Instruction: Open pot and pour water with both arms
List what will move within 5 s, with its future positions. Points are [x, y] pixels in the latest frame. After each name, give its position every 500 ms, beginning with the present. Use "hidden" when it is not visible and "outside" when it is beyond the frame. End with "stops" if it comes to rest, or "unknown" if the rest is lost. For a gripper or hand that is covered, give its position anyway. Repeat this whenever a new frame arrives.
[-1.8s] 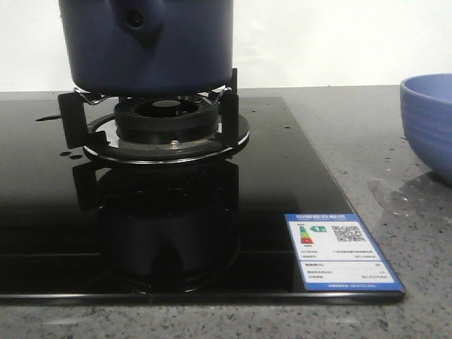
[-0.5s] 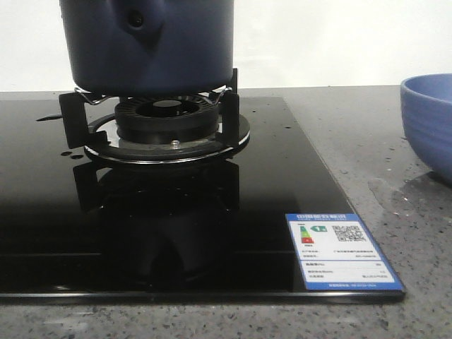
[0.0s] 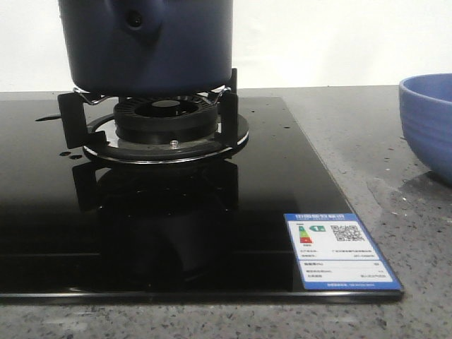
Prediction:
light blue bowl: [430, 124] [430, 124] [425, 92] [420, 44] hidden hidden hidden hidden hidden hidden hidden

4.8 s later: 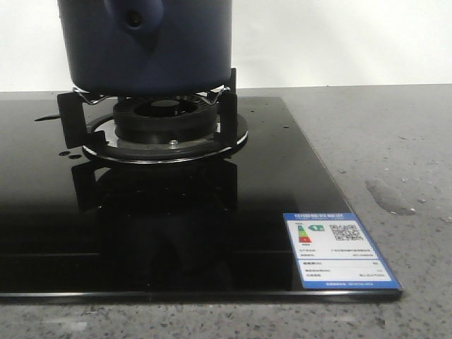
light blue bowl: hidden hidden hidden [408, 13] [419, 50] [422, 81] [425, 112] [427, 131] stops

